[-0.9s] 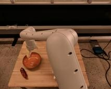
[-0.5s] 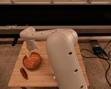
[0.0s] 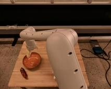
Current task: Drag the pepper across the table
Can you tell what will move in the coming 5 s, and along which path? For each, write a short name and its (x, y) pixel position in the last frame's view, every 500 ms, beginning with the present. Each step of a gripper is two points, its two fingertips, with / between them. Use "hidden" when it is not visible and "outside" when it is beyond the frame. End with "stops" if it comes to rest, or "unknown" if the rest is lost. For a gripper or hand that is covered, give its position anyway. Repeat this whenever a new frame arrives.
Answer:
dark red pepper: (24, 73) (24, 73) (24, 73) (24, 73) (24, 73) (24, 73) (24, 73) (24, 73) (24, 73) (25, 73) (29, 71)
robot's right gripper: (28, 58)/(38, 51) (28, 58)/(38, 51) (28, 58)/(38, 51) (28, 58)/(38, 51) (27, 61)/(37, 54) (20, 73)/(31, 63) (20, 81)/(30, 70) (21, 82)/(31, 71) (24, 80)/(29, 74) (27, 76)/(27, 76) (31, 75)/(31, 74)

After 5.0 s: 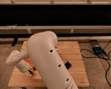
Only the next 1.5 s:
dark red pepper: (29, 71) (36, 70) (40, 69) (44, 69)
orange bowl: (33, 60) (34, 58) (35, 57) (35, 57)
robot's right gripper: (31, 75)/(31, 74) (38, 73)/(38, 72) (42, 73)/(43, 72) (43, 75)/(47, 70)

